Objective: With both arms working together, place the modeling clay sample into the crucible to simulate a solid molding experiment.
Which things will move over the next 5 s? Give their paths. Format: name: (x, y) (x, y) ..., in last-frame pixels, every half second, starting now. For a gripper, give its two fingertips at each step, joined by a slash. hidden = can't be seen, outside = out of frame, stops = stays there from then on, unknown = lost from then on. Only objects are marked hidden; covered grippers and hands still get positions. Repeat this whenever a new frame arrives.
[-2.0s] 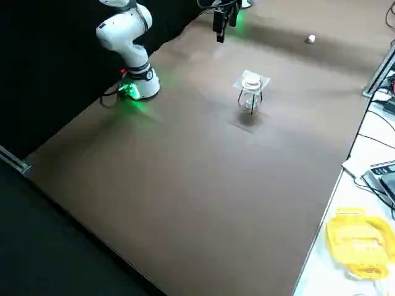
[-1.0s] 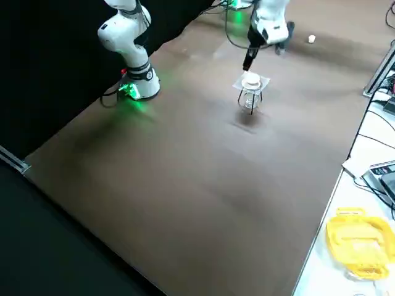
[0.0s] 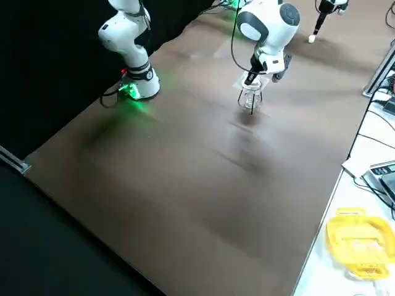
white crucible: (252, 78) (252, 78) (252, 78) (253, 77) (257, 69) (264, 56) (272, 43) (279, 32) stops
left gripper: (247, 84)/(254, 73) (248, 85)/(254, 74) (248, 85)/(254, 75) (249, 83)/(254, 74) (252, 76)/(258, 66) (259, 62)/(266, 53) (266, 49)/(273, 39) (273, 38)/(280, 28) (275, 35)/(283, 26) stops
right gripper: (314, 35)/(318, 28) (312, 39)/(316, 33) (310, 43)/(313, 36) (310, 44)/(313, 37) (310, 44)/(313, 38) (310, 43)/(313, 38) (310, 43)/(313, 38) (314, 37)/(317, 32) (311, 31)/(313, 25) (302, 24)/(305, 19) (295, 19)/(297, 15)

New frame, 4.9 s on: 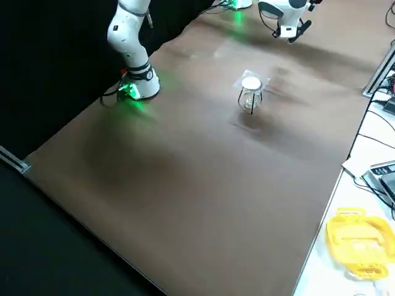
white crucible: (282, 33) (282, 30) (282, 27) (285, 25) (285, 25) (285, 25) (286, 26) (286, 26) (285, 32) (284, 40) (280, 50)
left gripper: (275, 37)/(284, 28) (275, 34)/(284, 25) (276, 31)/(285, 23) (278, 30)/(288, 21) (278, 30)/(288, 21) (278, 30)/(288, 21) (279, 30)/(288, 22) (279, 31)/(289, 22) (279, 37)/(287, 28) (278, 46)/(284, 36) (276, 58)/(280, 47)

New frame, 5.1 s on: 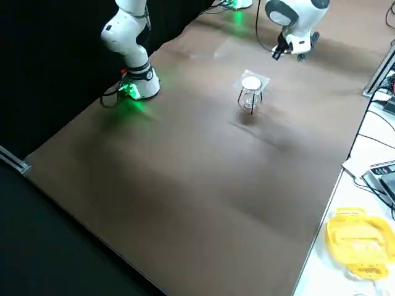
white crucible: (279, 51) (269, 66) (261, 74) (257, 78) stops
left gripper: (275, 59)/(279, 48) (269, 75)/(271, 63) (262, 84)/(262, 72) (258, 88)/(258, 76) (256, 90)/(256, 78) (256, 90)/(256, 77) (260, 85)/(257, 75) (264, 79)/(260, 72) (269, 72)/(262, 69) (264, 61)/(264, 54) (258, 48)/(265, 37)

